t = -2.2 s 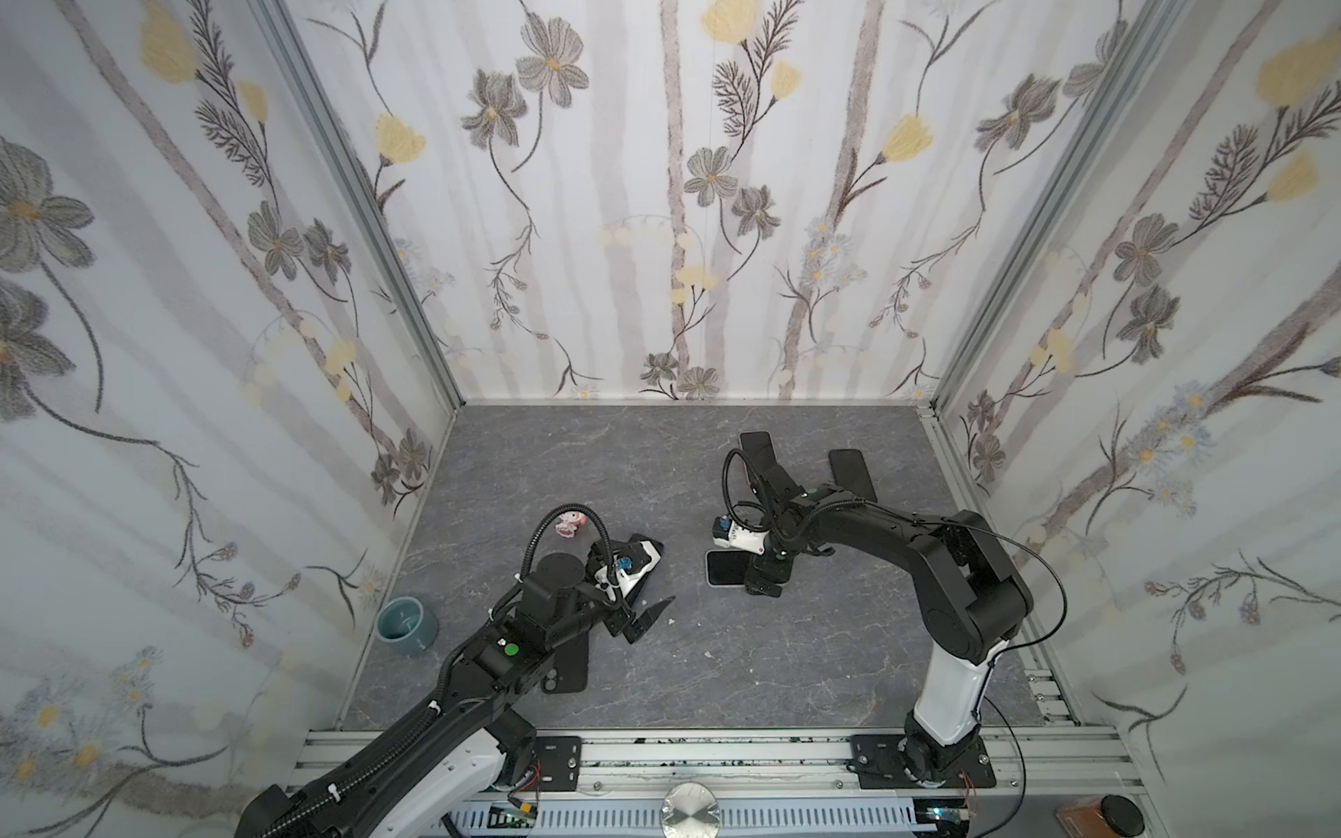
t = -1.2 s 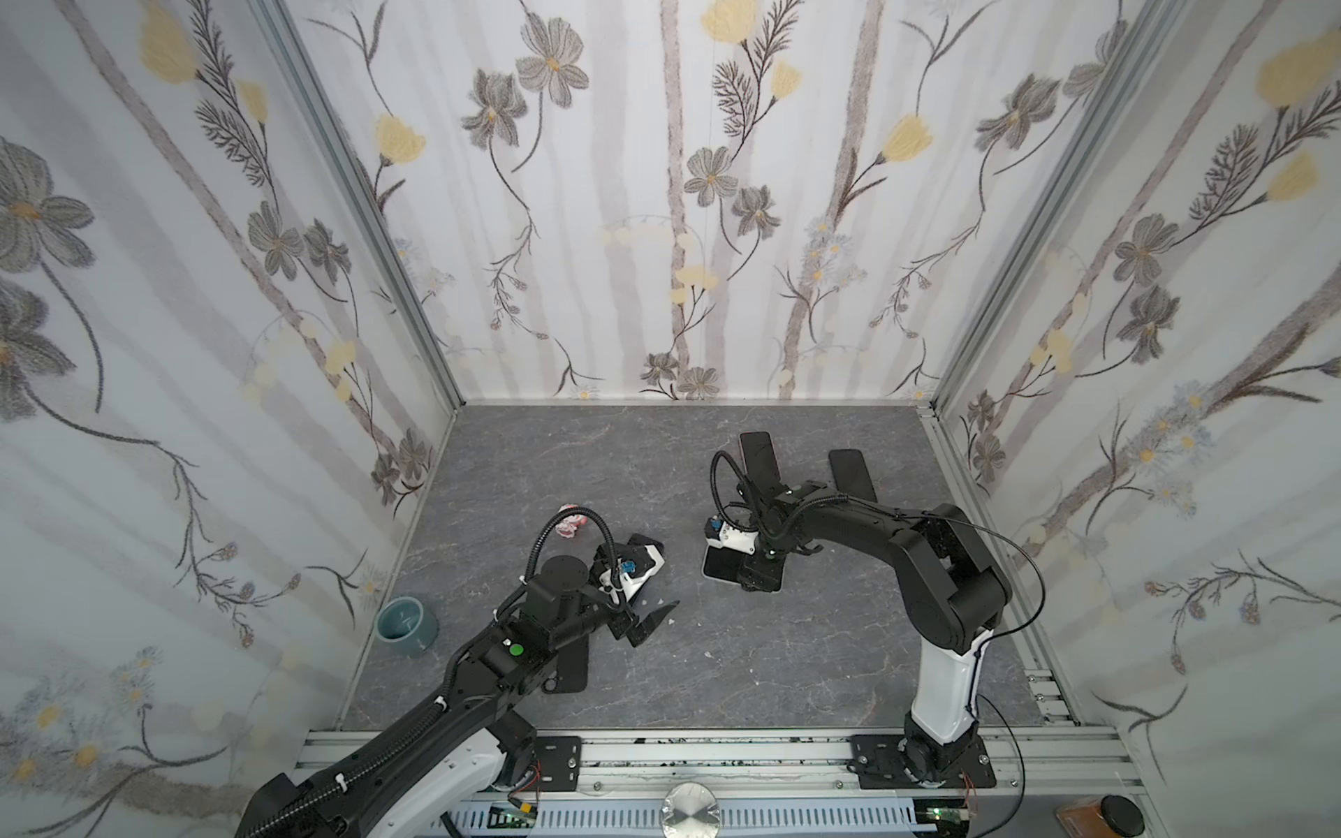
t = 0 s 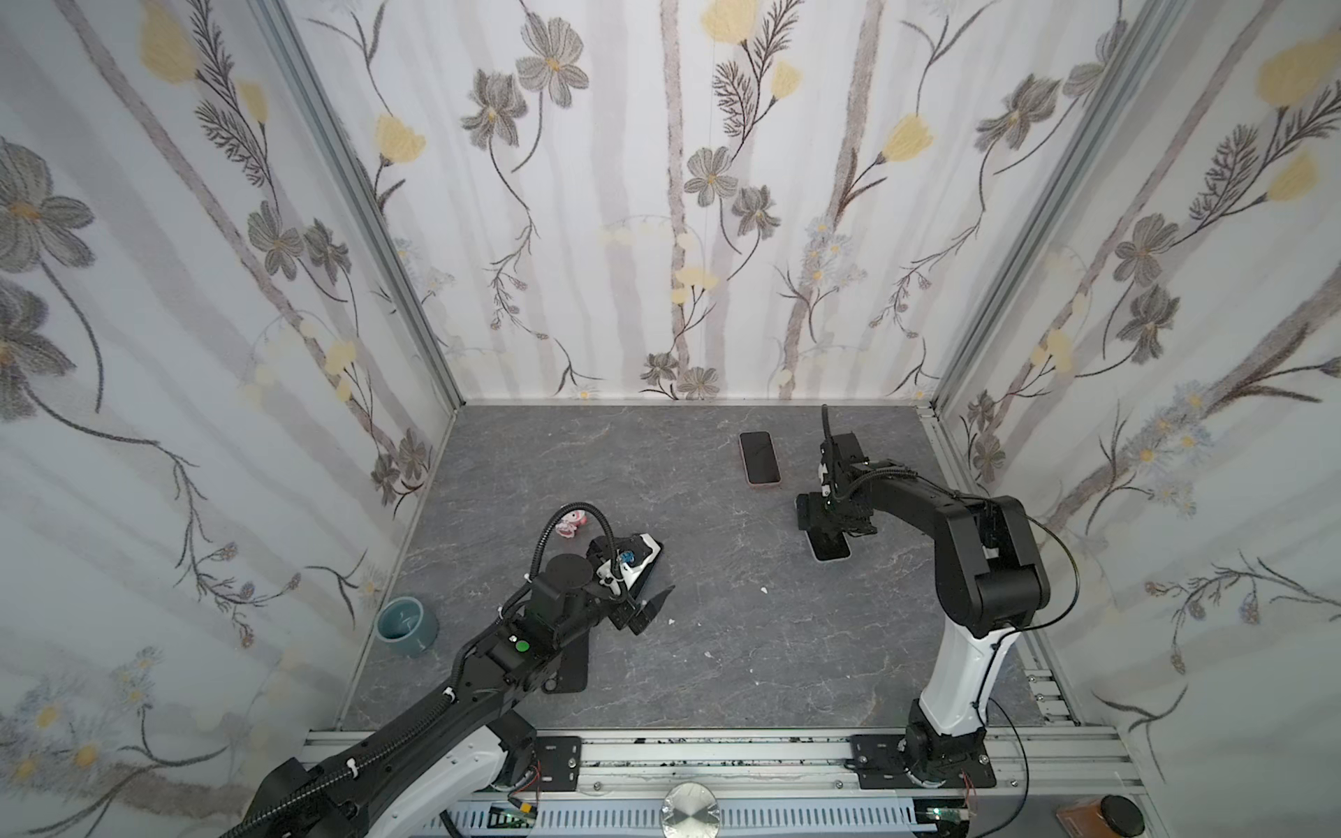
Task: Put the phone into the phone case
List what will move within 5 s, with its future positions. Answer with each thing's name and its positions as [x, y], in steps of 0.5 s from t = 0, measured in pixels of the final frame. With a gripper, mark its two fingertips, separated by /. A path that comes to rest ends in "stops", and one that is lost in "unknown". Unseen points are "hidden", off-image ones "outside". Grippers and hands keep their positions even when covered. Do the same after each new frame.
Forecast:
left gripper: [652, 566]/[675, 587] [642, 543]/[664, 558] [621, 548]/[646, 561] [624, 555]/[651, 567] [631, 561]/[658, 574] [624, 575]/[660, 583] [618, 589]/[662, 593] [662, 589]/[708, 589] [622, 597]/[675, 597] [618, 604]/[670, 604] [625, 592]/[668, 600]
right gripper: [800, 524]/[836, 515] [803, 506]/[838, 500] [811, 494]/[844, 492] [811, 505]/[843, 502] [811, 513]/[842, 509] [808, 515]/[840, 511] [805, 517]/[838, 513] [800, 517]/[834, 513] [794, 517]/[828, 513] [791, 523]/[825, 516] [772, 538]/[797, 525]

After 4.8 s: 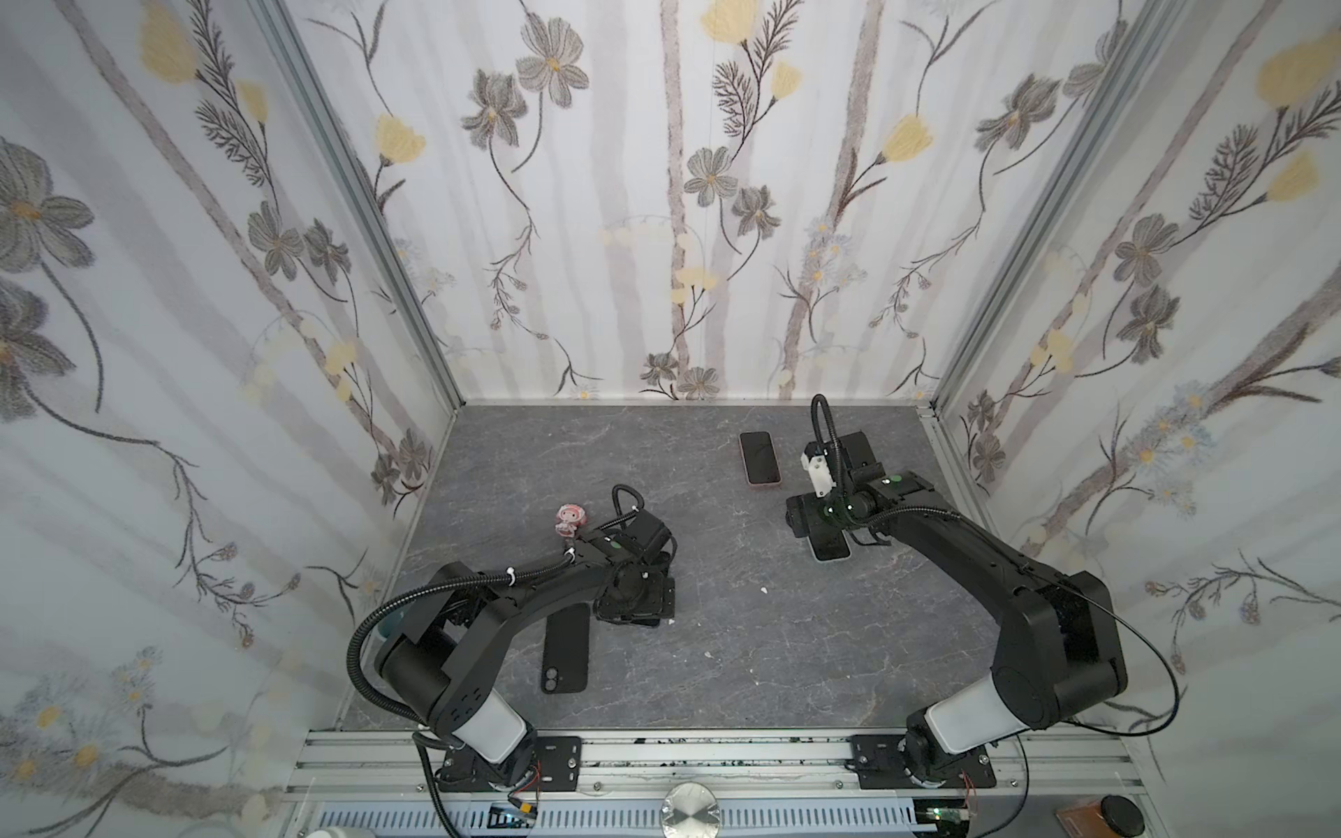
black phone with blue edge: [645, 589] [660, 585] [675, 580] [673, 580] [673, 580] [673, 578] [704, 574] [748, 568] [775, 549] [777, 531] [749, 526]
black phone case: [566, 647] [566, 647] [566, 647] [566, 647] [566, 647] [566, 647] [566, 647] [601, 599] [658, 591] stops
left gripper: [618, 608]/[670, 608] [635, 569]/[665, 588] [652, 530]/[660, 568] [609, 553]/[621, 590] [596, 567]/[611, 603] [593, 574]/[610, 608] [603, 580]/[618, 616] [641, 566]/[650, 601] [698, 572]/[700, 608] [717, 547]/[719, 578] [706, 513]/[707, 537]
right gripper: [790, 526]/[824, 517] [746, 557]/[756, 536] [702, 589]/[689, 555] [685, 595]/[690, 568] [670, 592]/[692, 569] [662, 589]/[689, 566] [693, 587]/[721, 564] [735, 578]/[765, 559] [763, 561]/[794, 545] [767, 548]/[797, 531] [745, 551]/[770, 531]

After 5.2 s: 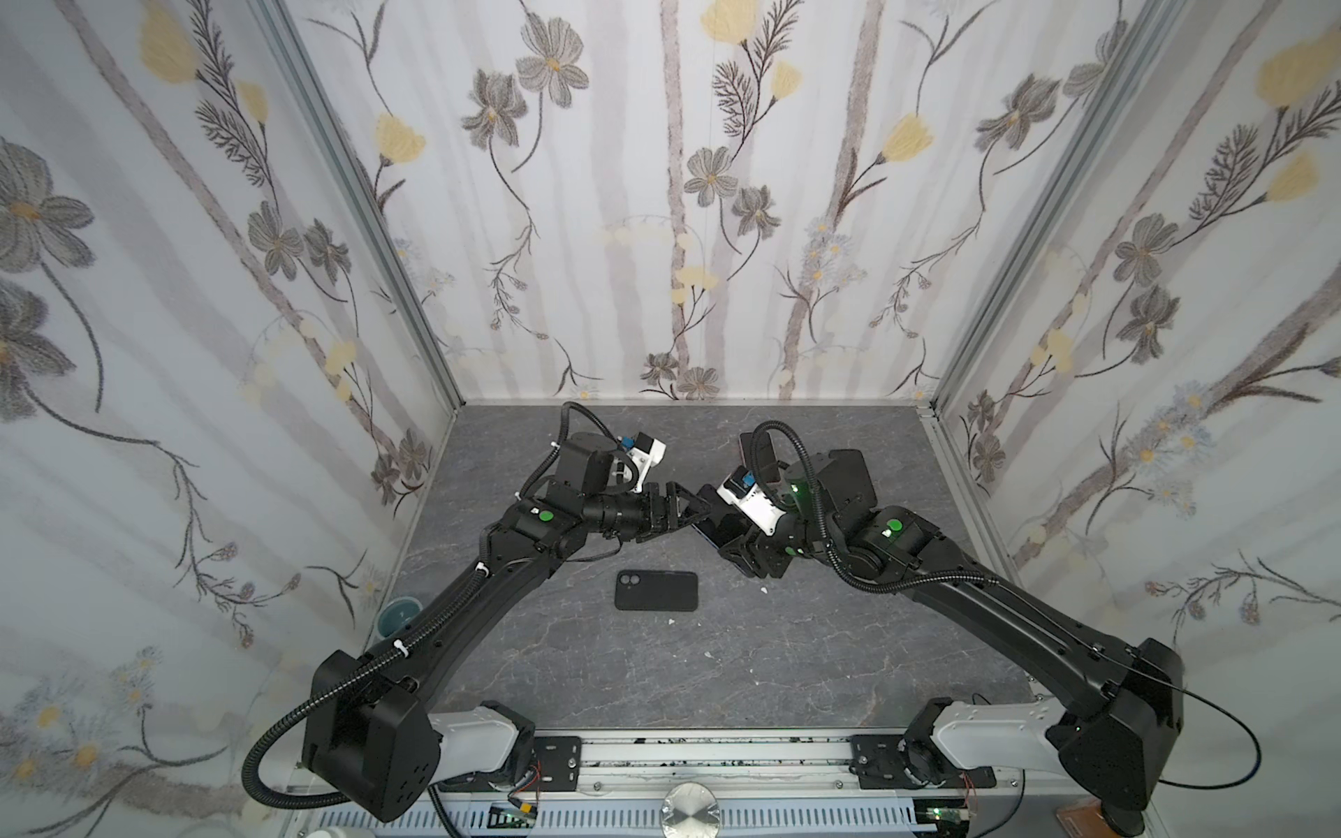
black phone with blue edge: [729, 528] [714, 534] [689, 469] [681, 415] [685, 425] [687, 431] [707, 435] [673, 524] [658, 572] stops
left gripper: [694, 497]/[694, 517] [685, 515]/[683, 534] [658, 471]/[656, 484] [647, 427]/[645, 440] [650, 438]/[647, 448] [651, 440]/[649, 450] [613, 431]/[617, 465] [614, 511]/[622, 539] [621, 547]/[629, 570] stops
right gripper: [729, 557]/[750, 534] [714, 561]/[735, 538] [748, 543]/[719, 499] [767, 446]/[761, 432] [744, 448]/[740, 436] [731, 446]/[729, 434] [742, 455]/[740, 439] [698, 533]/[696, 518] [686, 574]/[684, 558] stops

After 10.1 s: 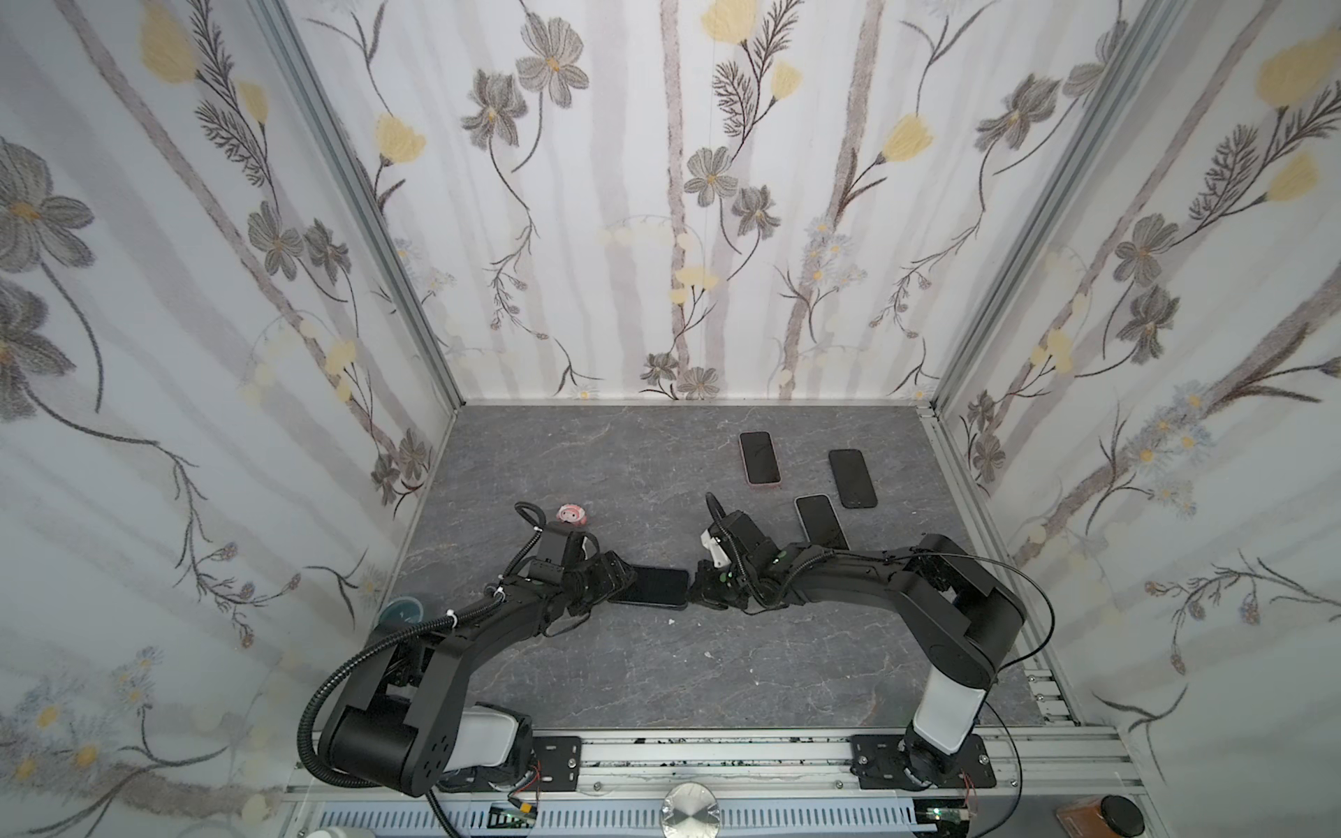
left gripper: [622, 557]/[633, 578] [621, 554]/[629, 576] [624, 546]/[634, 568] [620, 536]/[629, 558] [613, 541]/[620, 566] [611, 549]/[619, 575] [612, 542]/[620, 568] [608, 525]/[615, 553] [603, 519]/[609, 549] [596, 527]/[600, 561] [594, 532]/[598, 568]
right gripper: [689, 599]/[694, 570] [689, 597]/[690, 568] [689, 590]/[688, 559] [694, 573]/[693, 543] [691, 571]/[690, 542] [688, 573]/[686, 544] [683, 567]/[679, 537] [678, 554]/[670, 522] [670, 559]/[664, 524] [660, 589]/[663, 552] [655, 601]/[662, 563]

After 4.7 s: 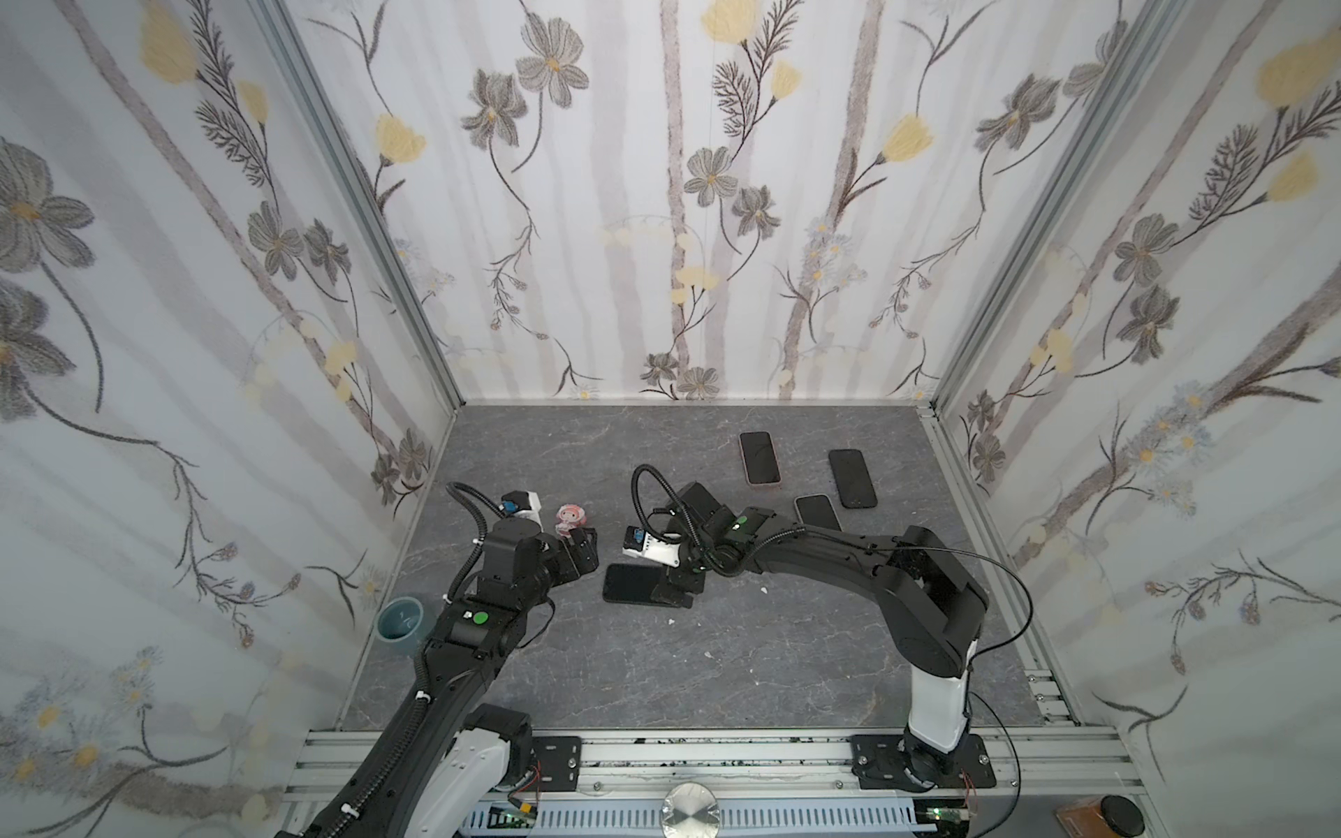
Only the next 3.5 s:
black phone with blue edge: [645, 585] [648, 582] [650, 580] [662, 568] [698, 522] [708, 505] stops
black phone case: [645, 585] [648, 582] [650, 580] [662, 568] [698, 522] [708, 505] stops
left gripper: [593, 530]/[597, 566] [594, 533]/[598, 570] [596, 536]/[599, 575] [597, 538]/[599, 578] [597, 538]/[599, 578] [593, 527]/[598, 566] [556, 494]/[575, 528] [528, 500]/[554, 532]
right gripper: [656, 601]/[662, 564] [655, 601]/[662, 562] [654, 600]/[662, 561] [663, 588]/[674, 551] [692, 538]/[713, 513] [689, 507]/[713, 487] [771, 514]/[794, 501] [848, 544]/[862, 518]

